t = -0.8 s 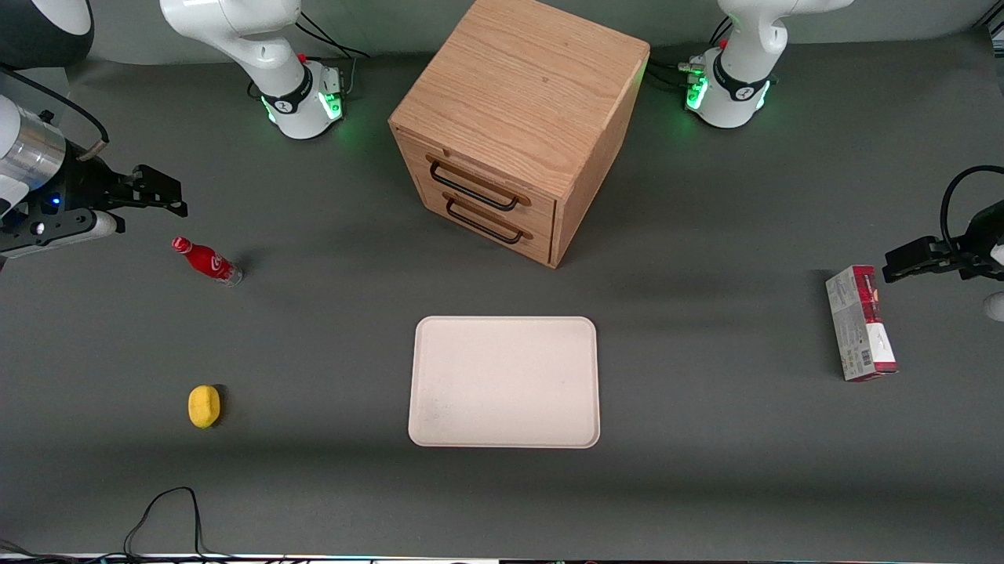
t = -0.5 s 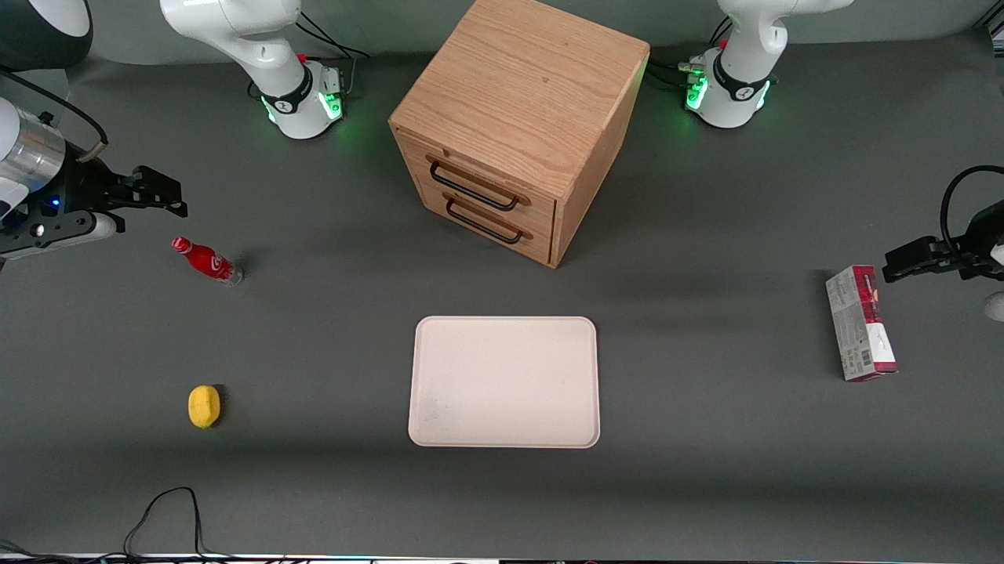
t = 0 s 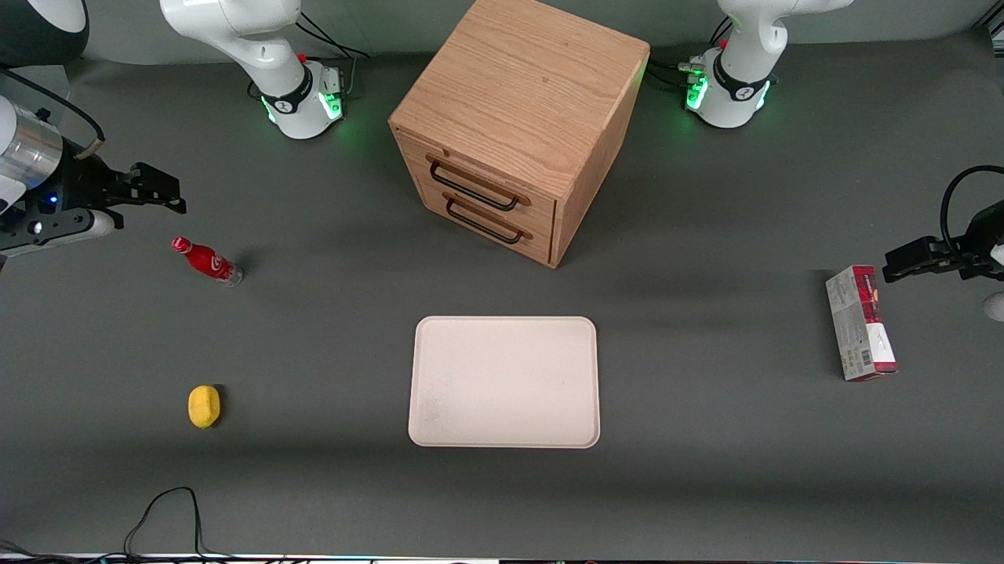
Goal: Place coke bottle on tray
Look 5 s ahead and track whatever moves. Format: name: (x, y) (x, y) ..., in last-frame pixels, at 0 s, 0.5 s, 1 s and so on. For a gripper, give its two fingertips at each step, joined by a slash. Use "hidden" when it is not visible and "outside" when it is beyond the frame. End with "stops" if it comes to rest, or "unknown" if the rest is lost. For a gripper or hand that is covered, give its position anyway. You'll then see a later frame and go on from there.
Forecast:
red coke bottle: (209, 262) (209, 262) (209, 262) (209, 262) (209, 262) (209, 262) (209, 262) (209, 262) (209, 262) (205, 260) (160, 237)
gripper: (125, 222)/(182, 209) (38, 183)/(97, 171) (12, 157)/(72, 145) (77, 194)/(129, 181) (135, 230)/(181, 220) (154, 244)/(198, 234) (160, 246)/(203, 237) (159, 246)/(200, 238) (176, 247)/(192, 243) (177, 245)/(191, 242) (114, 217)/(131, 213)

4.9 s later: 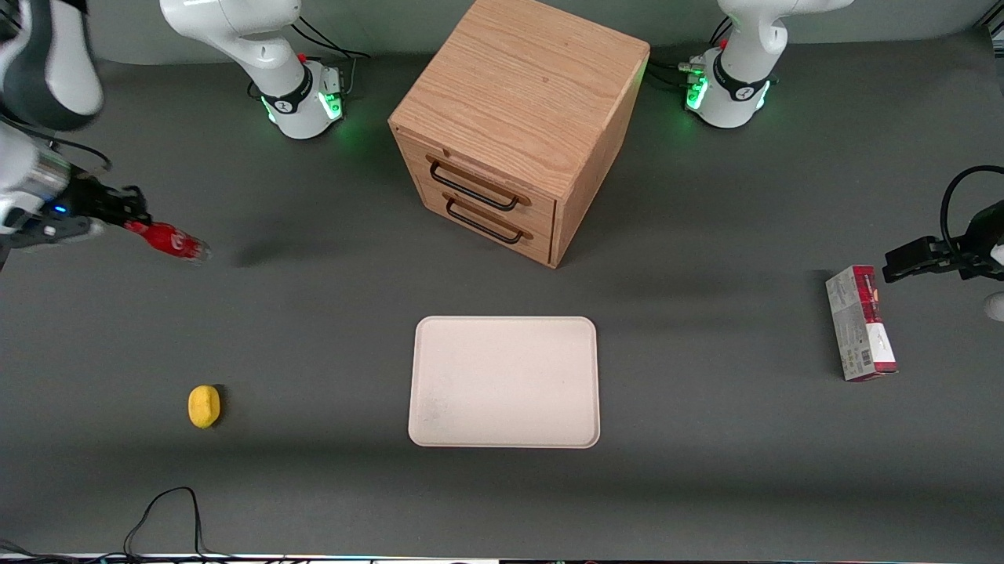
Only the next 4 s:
red coke bottle: (171, 241) (107, 218) (201, 273) (305, 333) (409, 393) (421, 399) stops
gripper: (132, 224)/(147, 220) (55, 195)/(75, 190) (169, 266)/(188, 265) (339, 348)/(356, 351) (394, 379)/(410, 382) (404, 382)/(420, 384) (393, 381)/(429, 387) (384, 378)/(433, 388) (290, 330)/(344, 332)

